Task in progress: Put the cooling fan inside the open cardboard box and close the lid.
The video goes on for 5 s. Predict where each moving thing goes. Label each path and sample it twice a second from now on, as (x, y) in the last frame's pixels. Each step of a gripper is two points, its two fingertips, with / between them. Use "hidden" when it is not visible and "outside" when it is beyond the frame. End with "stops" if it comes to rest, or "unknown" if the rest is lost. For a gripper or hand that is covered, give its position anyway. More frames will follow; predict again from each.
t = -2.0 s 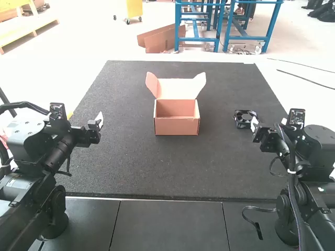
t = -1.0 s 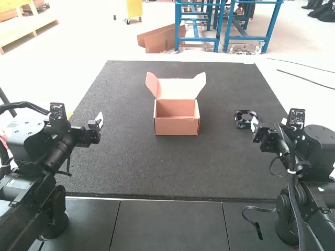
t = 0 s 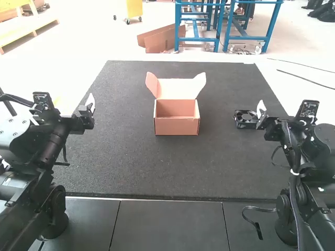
robot's left gripper: (60, 99)/(90, 97) (59, 61)/(90, 59) (71, 52)/(101, 52) (93, 66)/(120, 69) (105, 65)/(132, 69) stops
robot's right gripper: (261, 105)/(291, 106) (268, 71)/(299, 74) (263, 51)/(292, 54) (260, 74)/(286, 78) (264, 93)/(288, 96) (260, 98)/(282, 100) (258, 108)/(280, 109) (259, 112)/(281, 113) (258, 111)/(280, 112) (257, 111)/(278, 112) (257, 116)/(278, 117)

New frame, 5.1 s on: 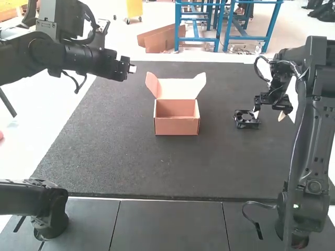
black cooling fan: (247, 119) (247, 119) (247, 119) (247, 119) (248, 119) (249, 119) (252, 99) (248, 83) (223, 86) (183, 85) (176, 90)
robot's left gripper: (107, 65)/(133, 69) (107, 66)/(133, 70) (107, 67)/(133, 71) (107, 68)/(133, 72) (106, 70)/(132, 74) (106, 71)/(132, 75) (106, 70)/(132, 74) (108, 79)/(133, 83) (104, 76)/(130, 80) (100, 76)/(126, 81) (99, 77)/(126, 81)
robot's right gripper: (257, 116)/(278, 118) (257, 114)/(278, 116) (255, 118)/(276, 119) (263, 118)/(263, 118) (260, 119)/(264, 120) (261, 120)/(261, 120) (268, 83)/(268, 83) (270, 82)/(270, 82) (237, 88)/(237, 88) (193, 85)/(193, 85) (186, 87)/(186, 87)

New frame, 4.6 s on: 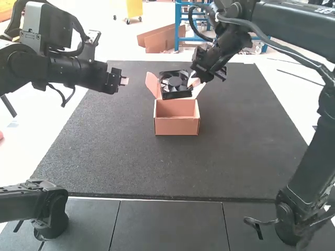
black cooling fan: (175, 85) (177, 91) (178, 97) (179, 104) (179, 108) (179, 113) (179, 118) stops
robot's left gripper: (99, 76)/(126, 81) (99, 77)/(126, 81) (98, 82)/(125, 86) (98, 84)/(125, 88) (96, 85)/(123, 87) (98, 81)/(125, 82) (92, 79)/(119, 76) (95, 82)/(119, 80) (103, 82)/(126, 80) (110, 82)/(131, 80) (122, 83)/(143, 82)
robot's right gripper: (190, 84)/(190, 84) (188, 88)/(188, 88) (191, 95)/(191, 95) (190, 101)/(190, 101) (188, 106)/(188, 106) (178, 99)/(191, 105) (184, 65)/(204, 70) (193, 78)/(214, 77) (201, 71)/(221, 71) (196, 67)/(215, 69) (201, 70)/(219, 73)

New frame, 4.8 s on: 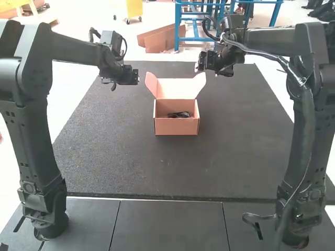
robot's left gripper: (115, 83)/(136, 81) (130, 82)/(151, 82) (130, 83)/(151, 82) (130, 83)/(151, 82) (130, 83)/(151, 82) (130, 83)/(151, 82) (130, 83)/(151, 82) (130, 85)/(151, 84) (130, 84)/(151, 83) (136, 89)/(157, 89) (135, 92)/(156, 92)
robot's right gripper: (197, 70)/(215, 73) (201, 70)/(218, 74) (201, 74)/(212, 77) (200, 79)/(210, 81) (202, 80)/(207, 81) (204, 77)/(205, 78) (204, 79)/(204, 79) (202, 80)/(202, 80) (192, 84)/(192, 84) (195, 89)/(195, 89) (196, 93)/(196, 93)

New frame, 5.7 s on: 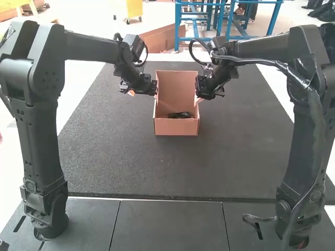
cardboard box with lid: (176, 103) (176, 105) (176, 106) (176, 106) (176, 106) (176, 105) (176, 105) (176, 105) (176, 107) (176, 110) (176, 113)
robot's left gripper: (134, 95)/(155, 95) (134, 95)/(155, 95) (133, 90)/(154, 90) (132, 93)/(153, 94) (115, 86)/(138, 86) (125, 70)/(148, 70) (134, 72)/(155, 73) (135, 68)/(157, 68) (144, 76)/(165, 78) (141, 84)/(163, 86) (142, 86)/(163, 89)
robot's right gripper: (196, 100)/(196, 100) (198, 108)/(198, 108) (196, 111)/(196, 111) (187, 103)/(206, 103) (195, 92)/(214, 93) (196, 86)/(212, 88) (196, 87)/(211, 89) (196, 89)/(211, 90) (196, 89)/(211, 90) (195, 89)/(210, 91) (192, 91)/(207, 94)

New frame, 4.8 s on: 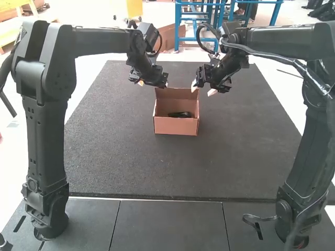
robot's left gripper: (142, 85)/(164, 87) (144, 96)/(165, 101) (150, 110)/(170, 116) (152, 91)/(173, 96) (132, 57)/(155, 58) (119, 55)/(143, 55) (92, 69)/(119, 70) (73, 87)/(103, 90) (70, 102)/(100, 105) (76, 115)/(104, 116) (66, 116)/(95, 114)
robot's right gripper: (193, 90)/(208, 93) (192, 91)/(207, 94) (195, 96)/(210, 99) (198, 90)/(213, 93) (204, 66)/(223, 69) (231, 52)/(254, 56) (256, 73)/(284, 76) (259, 84)/(288, 85) (259, 102)/(288, 102) (257, 115)/(286, 115) (258, 121)/(287, 120)

